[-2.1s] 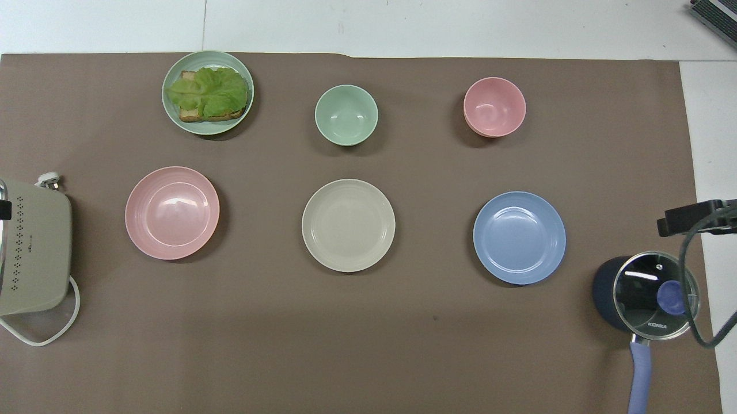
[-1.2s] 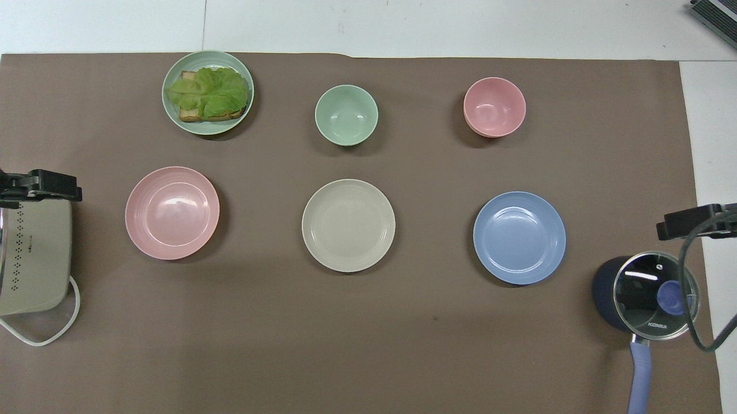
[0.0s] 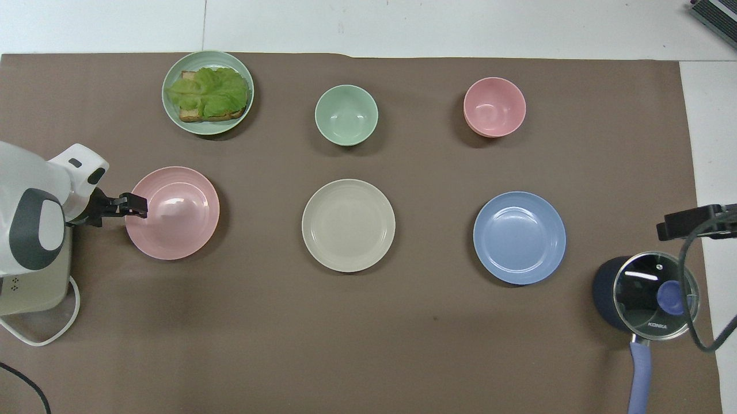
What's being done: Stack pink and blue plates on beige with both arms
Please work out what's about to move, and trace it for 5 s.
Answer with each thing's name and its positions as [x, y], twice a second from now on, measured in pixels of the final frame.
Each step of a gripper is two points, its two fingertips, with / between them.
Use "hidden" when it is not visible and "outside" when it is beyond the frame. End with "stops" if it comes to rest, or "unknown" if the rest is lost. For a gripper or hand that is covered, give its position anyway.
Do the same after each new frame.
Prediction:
pink plate: [173, 213] [173, 213] [172, 222] [195, 206] [262, 200] [317, 204] [336, 212] [346, 214] [348, 219] stops
robot's left gripper: [143, 212]/[101, 220] [146, 224]/[116, 233] [127, 234]/[124, 235] [132, 219]/[131, 220] [218, 214]/[216, 215] [282, 222]/[280, 223] [295, 229]/[293, 230] [308, 234]/[306, 235] [313, 227]/[292, 237] [297, 207]/[260, 226] [159, 171]/[108, 184]
robot's right gripper: [729, 229]/[662, 232] [729, 229]/[662, 232] [729, 229]/[662, 232] [731, 229]/[663, 232] [732, 229]/[665, 232] [732, 230]/[665, 232] [732, 230]/[665, 232] [733, 230]/[666, 232] [729, 228]/[662, 230] [698, 218]/[637, 220] [638, 212]/[587, 214]

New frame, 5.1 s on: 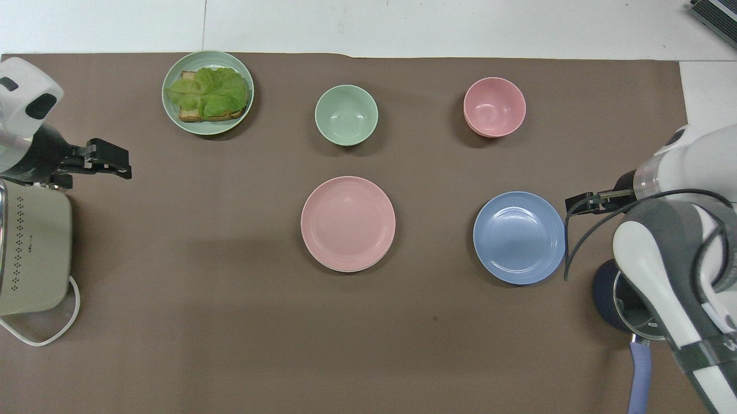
blue plate: [519, 237] [519, 237] [519, 237] [518, 238] [518, 234] [524, 237] [491, 243] [444, 247] [383, 239] [347, 235] [345, 232]
robot's left gripper: [131, 172]/[76, 181] [63, 177]/outside [53, 183]/outside stops
robot's right gripper: [620, 207]/[572, 211] [583, 214]/[542, 221] [577, 226]/[540, 233] [556, 232]/[546, 233] [560, 226]/[558, 226] [572, 227]/[570, 227] [588, 228]/[585, 229] [493, 243]/[490, 243] [411, 236]/[409, 236] [396, 234]/[394, 234] [386, 233]/[384, 233]

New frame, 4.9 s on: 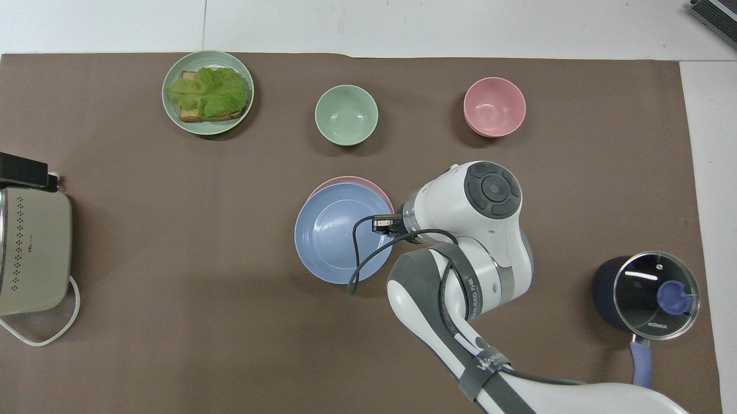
robot's right gripper: [386, 233]/[384, 233] [391, 226]/[389, 226] [397, 219]/[395, 219] [407, 217]/[384, 218] [472, 193]/[429, 196] [550, 198]/[501, 197] [622, 222]/[569, 217] [675, 224]/[621, 219] [731, 216]/[666, 218] outside/[685, 227] outside/[672, 232]

